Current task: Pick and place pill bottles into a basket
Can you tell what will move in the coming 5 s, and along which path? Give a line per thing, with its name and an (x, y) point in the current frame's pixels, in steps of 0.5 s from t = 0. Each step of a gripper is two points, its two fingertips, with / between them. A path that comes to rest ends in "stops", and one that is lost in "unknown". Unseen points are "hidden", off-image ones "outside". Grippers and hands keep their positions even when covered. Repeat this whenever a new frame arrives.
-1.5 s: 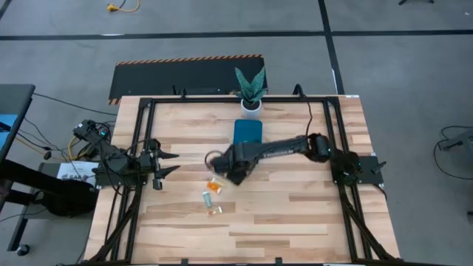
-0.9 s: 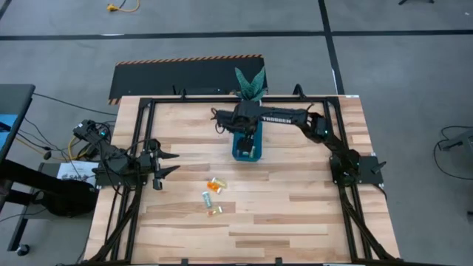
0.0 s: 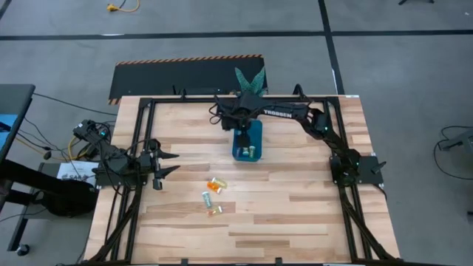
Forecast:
robot's right gripper: (240, 139)/(240, 127) (238, 139)/(238, 126) (240, 139)/(239, 126) (242, 137)/(242, 123) (244, 150)/(246, 136) (244, 186)/(240, 168) (242, 187)/(242, 170) (256, 182)/(259, 168) (261, 172)/(268, 159) (259, 178)/(261, 163) (269, 172)/(271, 158)

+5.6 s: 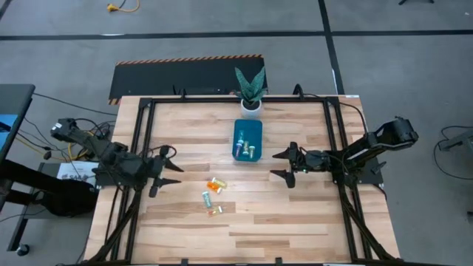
robot's left gripper: (184, 171)/(182, 180) (192, 170)/(190, 179) (197, 175)/(196, 185) (200, 175)/(197, 190) (199, 182)/(192, 196) (207, 176)/(202, 191) (210, 185)/(205, 200) (210, 186)/(204, 201) (207, 187)/(203, 203) (205, 185)/(207, 199) (209, 194)/(211, 209)

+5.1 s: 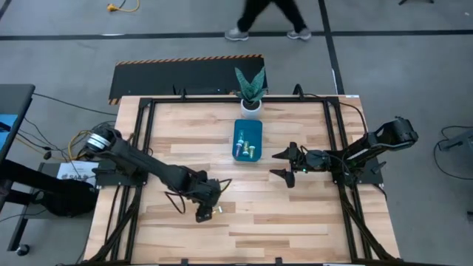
robot's right gripper: (269, 170)/(272, 157) (269, 170)/(271, 157) (275, 188)/(270, 173) stops

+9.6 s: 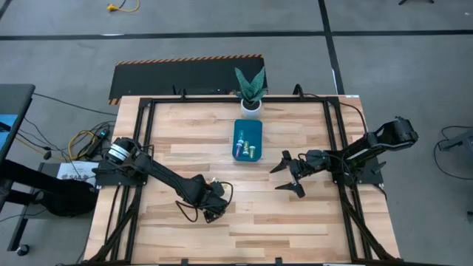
robot's left gripper: (206, 192)/(213, 207) (206, 194)/(212, 206) (205, 182)/(209, 194) (206, 181)/(210, 191) (207, 188)/(210, 198) (207, 190)/(211, 202) (205, 187)/(212, 202) (208, 187)/(214, 202) (212, 196)/(217, 212) (210, 197)/(216, 213) (208, 191)/(214, 206)

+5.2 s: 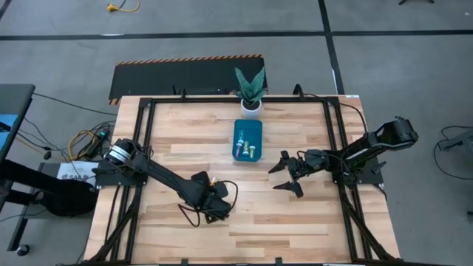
robot's left gripper: (208, 188)/(214, 204) (211, 177)/(216, 194) (207, 184)/(214, 199) (206, 184)/(213, 199) (206, 188)/(213, 203) stops

